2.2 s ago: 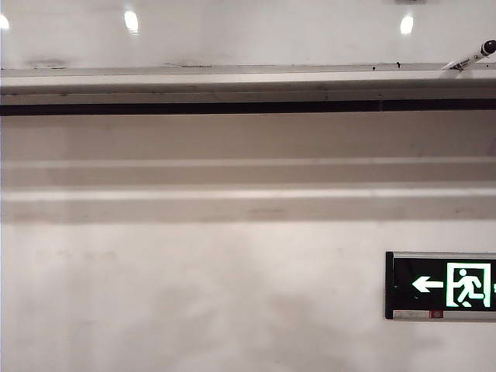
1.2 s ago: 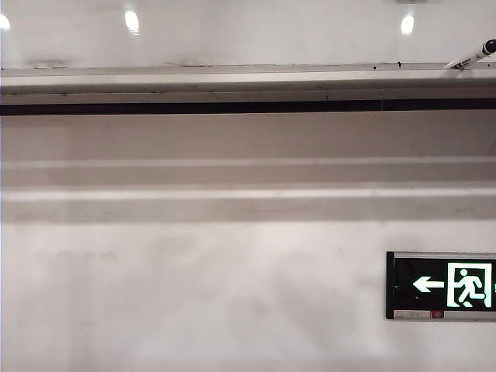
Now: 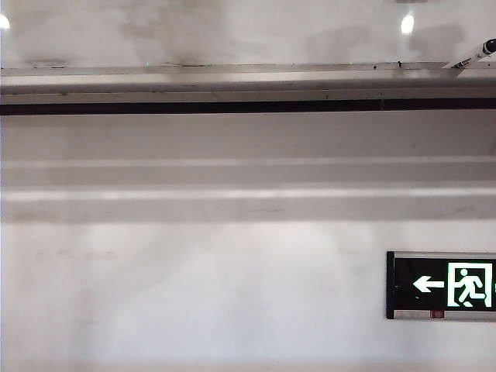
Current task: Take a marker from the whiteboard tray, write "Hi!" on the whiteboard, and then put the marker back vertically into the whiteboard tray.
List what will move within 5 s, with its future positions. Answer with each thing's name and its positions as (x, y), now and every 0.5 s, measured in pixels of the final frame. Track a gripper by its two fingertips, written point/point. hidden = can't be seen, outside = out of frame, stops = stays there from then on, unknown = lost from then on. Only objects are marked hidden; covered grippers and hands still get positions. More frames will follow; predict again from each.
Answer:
black and white marker: (467, 60) (467, 60) (467, 60) (469, 49) (470, 39) hidden hidden hidden hidden hidden hidden
robot's right gripper: outside (438, 52)/(475, 55) (443, 65)/(461, 66) (451, 67)/(458, 67) outside outside outside outside outside outside outside

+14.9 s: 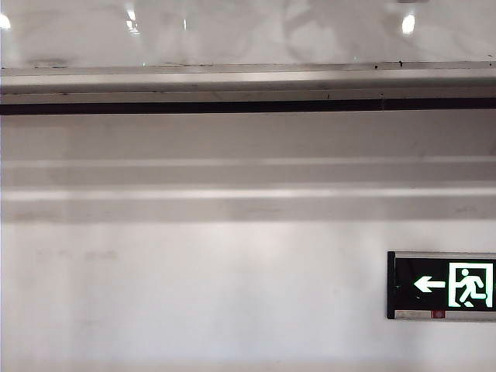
robot's right gripper: outside outside outside outside outside outside outside outside outside outside (435, 3)/(444, 4)

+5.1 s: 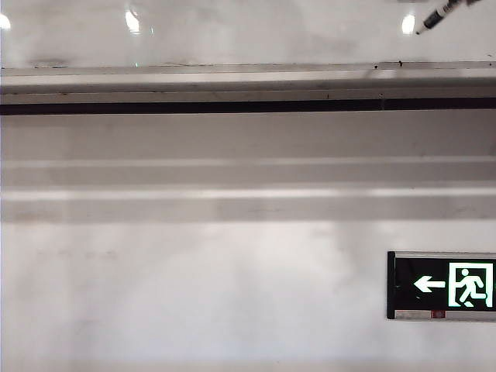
black and white marker: (449, 7) (443, 40) (423, 59) (418, 60) (415, 61) (411, 61) (408, 60) stops
robot's right gripper: (438, 9)/(448, 10) (427, 46)/(435, 47) (411, 62)/(419, 63) (405, 66)/(412, 68) (401, 68)/(409, 69) (397, 69)/(404, 70) (388, 68)/(408, 71) (384, 64)/(411, 69) (384, 31)/(410, 37) outside outside

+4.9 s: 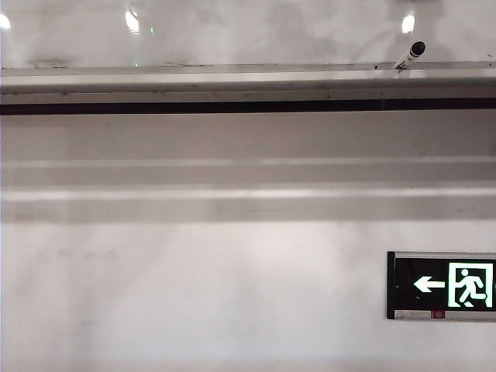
robot's left gripper: outside outside outside (2, 29)/(2, 29) outside outside stops

